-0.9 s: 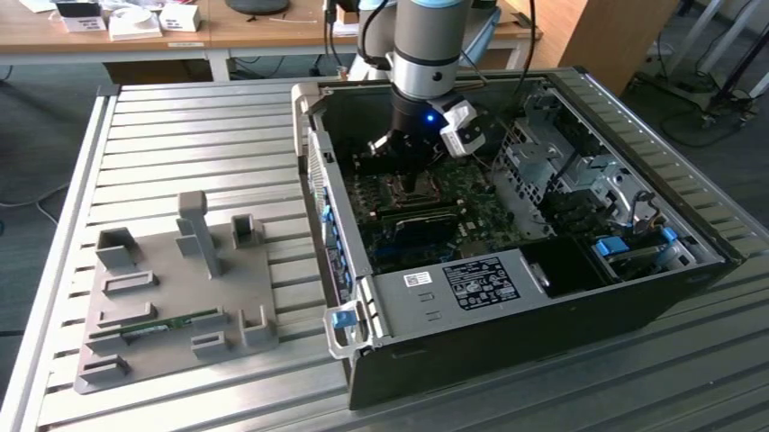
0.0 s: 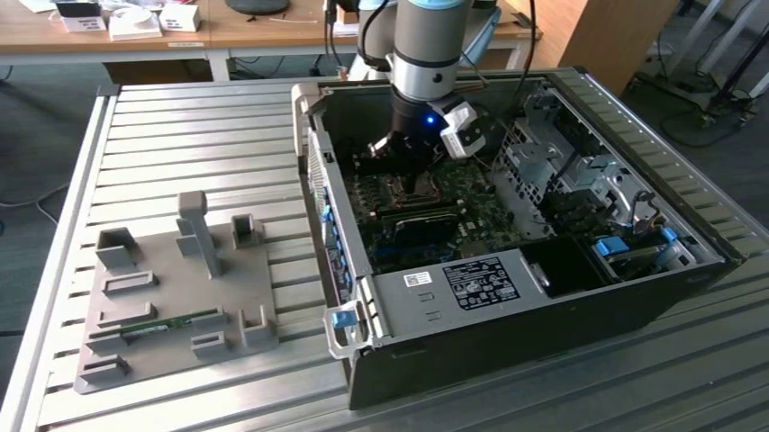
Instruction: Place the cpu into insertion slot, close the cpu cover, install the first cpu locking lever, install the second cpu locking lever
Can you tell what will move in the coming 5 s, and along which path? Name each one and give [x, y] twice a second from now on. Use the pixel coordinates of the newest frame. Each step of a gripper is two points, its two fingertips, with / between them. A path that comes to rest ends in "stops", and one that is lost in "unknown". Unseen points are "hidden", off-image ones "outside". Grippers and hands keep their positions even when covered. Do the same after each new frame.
gripper: [410, 189]/[409, 189] [409, 190]/[409, 190] [408, 191]/[407, 191] [407, 193]/[406, 193] [405, 196]/[404, 196] [403, 198]/[403, 198] [402, 200]/[401, 200] stops

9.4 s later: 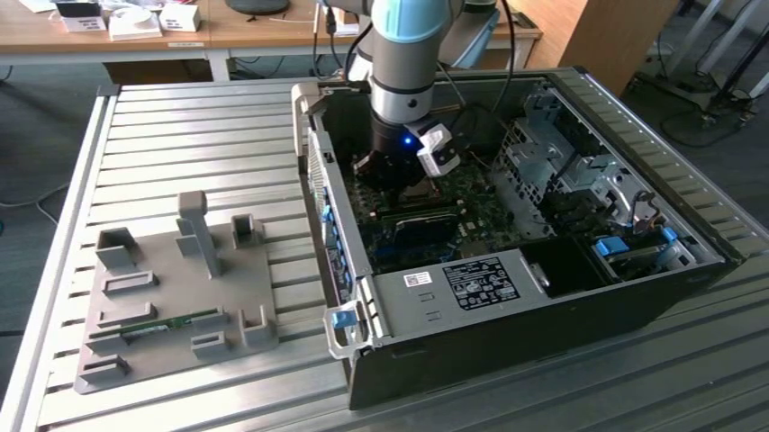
gripper: [394, 203]/[394, 203] [394, 203]/[394, 203] [394, 201]/[394, 202] [395, 199]/[395, 199] [396, 195]/[395, 195] [396, 190]/[396, 190] [397, 189]/[396, 189] [400, 189]/[399, 189] [408, 188]/[408, 188] [418, 186]/[418, 186] [420, 184]/[420, 184]

